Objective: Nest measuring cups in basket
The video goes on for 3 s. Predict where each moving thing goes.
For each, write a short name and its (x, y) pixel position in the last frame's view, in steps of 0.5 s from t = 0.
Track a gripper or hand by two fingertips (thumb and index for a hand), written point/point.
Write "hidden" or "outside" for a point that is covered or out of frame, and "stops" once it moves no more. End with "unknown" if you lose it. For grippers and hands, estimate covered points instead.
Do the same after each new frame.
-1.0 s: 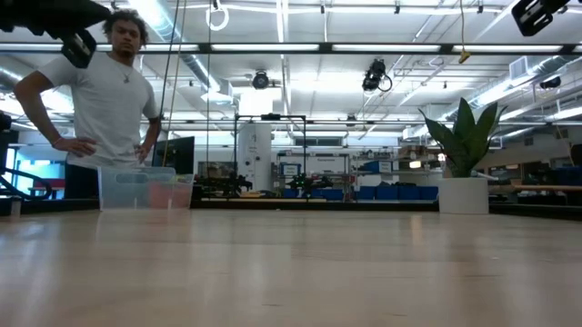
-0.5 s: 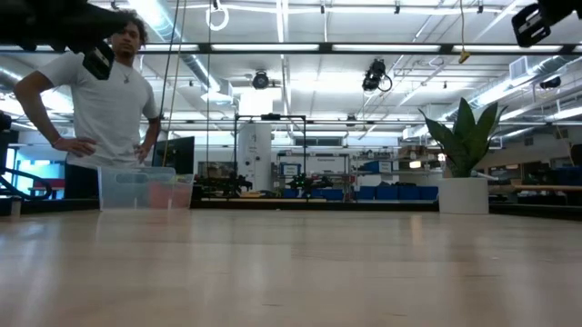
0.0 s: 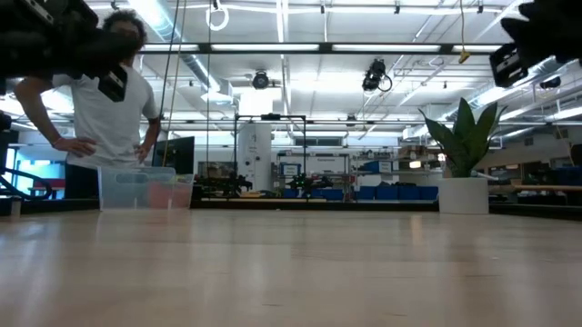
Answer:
hand on the left: (96, 142)/(96, 151) (96, 142)/(97, 151) (98, 143)/(99, 152) (106, 144)/(107, 153) (120, 145)/(122, 154) (136, 146)/(139, 155) (152, 150)/(157, 159)
robot's left gripper: (141, 42)/(140, 41) (144, 72)/(143, 71) (146, 74)/(145, 74) (147, 66)/(146, 66) stops
robot's right gripper: (522, 10)/(505, 22) (502, 60)/(488, 70) (500, 69)/(486, 77) stops

